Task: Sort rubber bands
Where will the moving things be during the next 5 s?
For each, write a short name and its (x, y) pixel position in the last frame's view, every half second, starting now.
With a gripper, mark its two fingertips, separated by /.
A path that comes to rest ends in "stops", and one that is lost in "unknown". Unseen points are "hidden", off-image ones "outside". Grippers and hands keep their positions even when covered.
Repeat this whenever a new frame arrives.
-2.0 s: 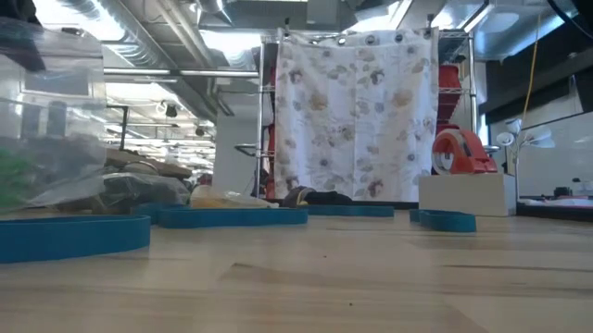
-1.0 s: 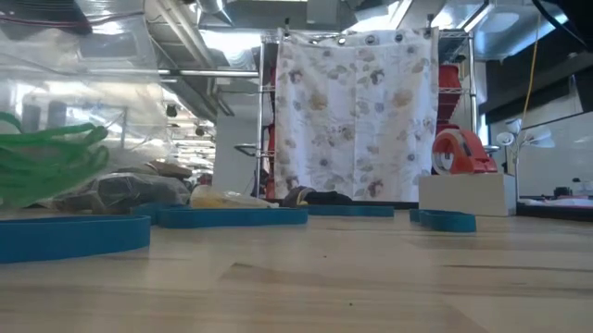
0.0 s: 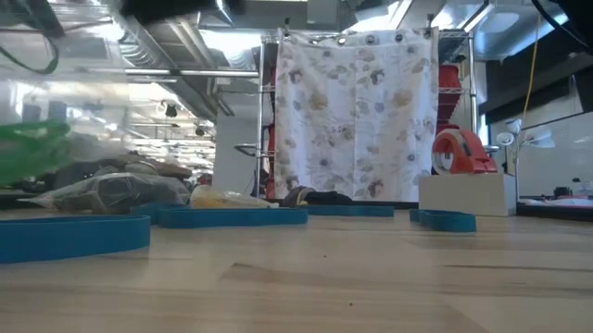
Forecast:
clear zip bag of green rubber bands: (56, 100) (52, 88) (52, 87) (52, 94) (57, 117) (78, 100) (77, 107) (77, 113) (76, 120) (68, 118) (59, 115)
green rubber band: (28, 53) (23, 41) (22, 39) (21, 44) (28, 57) (46, 39) (42, 45) (38, 51) (33, 57) (30, 92) (27, 126)
robot's left gripper: (61, 34)/(61, 34) (51, 22)/(51, 22) (51, 21)/(51, 21) (51, 34)/(51, 34) (62, 50)/(62, 50) (89, 28)/(89, 28) (94, 41)/(94, 41) (100, 26)/(100, 26) (93, 45)/(93, 45) (74, 52)/(74, 52) (49, 50)/(49, 50)
robot's right gripper: (129, 16)/(144, 24) (154, 181)/(165, 181) (165, 220)/(168, 220) (154, 123)/(154, 123) outside outside outside outside outside (218, 110)/(223, 112) (227, 203)/(236, 205)

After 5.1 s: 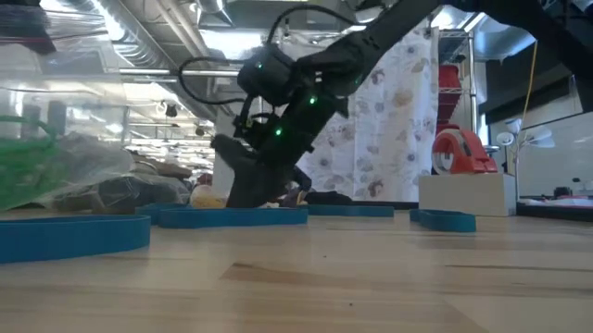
clear zip bag of green rubber bands: (57, 115) (62, 118) (63, 118) (63, 118) (63, 118) (63, 118) (63, 118) (65, 117) (68, 118) (74, 113) (89, 103)
green rubber band: (26, 133) (32, 136) (33, 137) (33, 137) (33, 139) (33, 139) (34, 138) (37, 138) (40, 139) (52, 134) (83, 121)
green rubber band: hidden hidden hidden hidden hidden hidden hidden hidden hidden (132, 39) (109, 75)
robot's left gripper: (52, 51)/(52, 51) (67, 57)/(67, 57) (66, 56)/(66, 56) (66, 56)/(66, 56) (66, 57)/(66, 57) (66, 56)/(66, 56) (66, 55)/(66, 55) (72, 54)/(72, 54) (73, 54)/(73, 54) (80, 43)/(80, 43) (130, 10)/(130, 10)
robot's right gripper: (231, 209)/(241, 211) (244, 164)/(254, 167) (255, 193)/(265, 194) (252, 216)/(261, 215) (246, 227)/(247, 227) (216, 192)/(217, 192) (208, 192)/(229, 195) (216, 221)/(233, 219) (219, 176)/(220, 176) outside outside

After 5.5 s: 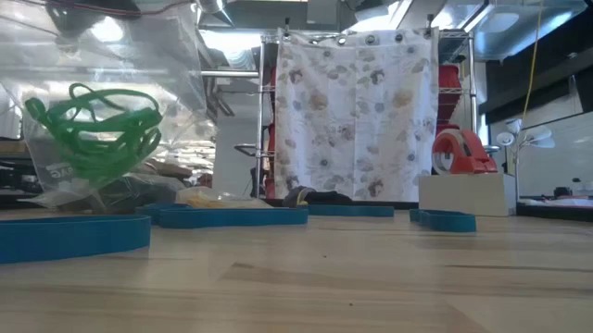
clear zip bag of green rubber bands: (104, 93) (107, 90) (98, 79) (90, 70) (92, 72) (95, 74) (97, 75) (97, 72) (115, 87) stops
green rubber band: (113, 109) (112, 104) (92, 82) (82, 92) (85, 88) (88, 84) (91, 81) (93, 84) (111, 91) (123, 101) (124, 101)
green rubber band: (85, 111) (82, 111) (51, 86) (40, 82) (43, 83) (46, 84) (49, 86) (52, 89) (61, 104) (83, 111) (89, 113)
robot's left gripper: (137, 16)/(137, 16) (128, 12)/(128, 12) outside outside outside outside outside outside outside outside outside

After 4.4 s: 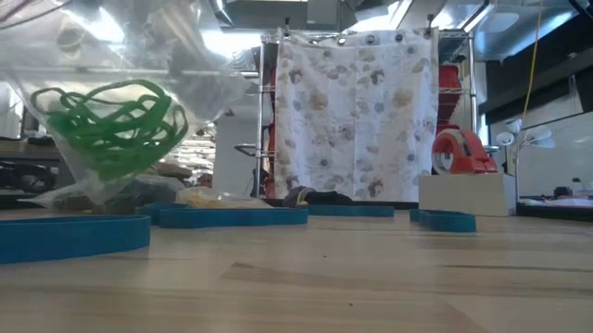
clear zip bag of green rubber bands: (119, 88) (119, 87) (115, 86) (112, 82) (111, 82) (103, 78) (111, 88) (119, 96) (115, 95) (107, 94) (94, 93)
green rubber band: (122, 101) (124, 101) (115, 95) (112, 91) (111, 91) (101, 86) (120, 110) (132, 115) (126, 111) (108, 114) (74, 125)
green rubber band: (82, 111) (88, 113) (74, 106) (68, 102) (67, 103) (55, 91) (84, 119) (97, 128) (82, 120) (71, 118) (42, 118)
robot's left gripper: outside (153, 1)/outside outside outside outside outside outside outside (159, 16)/(151, 1) (146, 15)/(146, 14) (119, 17)/(119, 17)
robot's right gripper: outside outside outside outside outside outside outside outside outside (194, 11)/(194, 11) (221, 31)/(221, 31)

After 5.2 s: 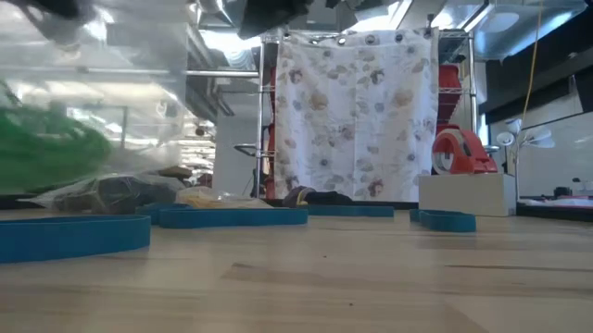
clear zip bag of green rubber bands: (88, 93) (90, 83) (76, 66) (87, 35) (105, 45) (116, 57) (115, 61) (95, 61) (98, 71) (113, 94) (169, 105)
green rubber band: (60, 130) (76, 119) (42, 90) (62, 31) (93, 40) (107, 63) (103, 74) (69, 89) (69, 104) (91, 131) (176, 146)
green rubber band: (30, 118) (45, 106) (24, 87) (33, 29) (57, 36) (74, 54) (73, 61) (38, 62) (38, 76) (63, 110) (147, 138)
robot's left gripper: (84, 21)/(84, 21) (72, 2)/(72, 2) outside outside outside outside outside outside outside (13, 24)/(13, 24) (7, 49)/(7, 49)
robot's right gripper: (243, 36)/(243, 36) (222, 39)/(225, 41) outside outside outside outside outside outside (158, 0)/(158, 0) (178, 26)/(178, 26) (221, 28)/(221, 28)

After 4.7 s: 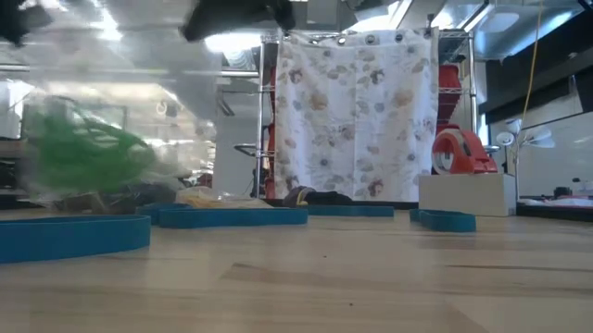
clear zip bag of green rubber bands: (119, 104) (202, 106) (378, 85) (428, 134) (457, 180) (454, 205) stops
green rubber band: (100, 142) (227, 148) (389, 117) (436, 165) (468, 199) (474, 207) hidden hidden hidden hidden hidden
green rubber band: (72, 124) (196, 148) (371, 118) (423, 163) (459, 196) (466, 205) hidden hidden hidden hidden hidden
empty clear zip bag: hidden hidden hidden hidden hidden hidden hidden (474, 235) (465, 234) (454, 232) (434, 232)
robot's left gripper: (9, 42)/(9, 42) (8, 44)/(8, 44) (25, 12)/(25, 11) (31, 6)/(31, 6) (32, 7)/(32, 7) (39, 11)/(39, 11) (75, 43)/(75, 43) (163, 83)/(163, 83) (272, 194)/(273, 192) (305, 255)/(308, 257) (295, 245)/(293, 248)
robot's right gripper: (189, 33)/(189, 33) (269, 17)/(269, 17) (391, 26)/(391, 26) (440, 113)/(443, 111) (482, 108)/(490, 104) outside outside (350, 202)/(375, 241) (394, 156)/(406, 169) (360, 285)/(373, 266) (333, 297)/(351, 276)

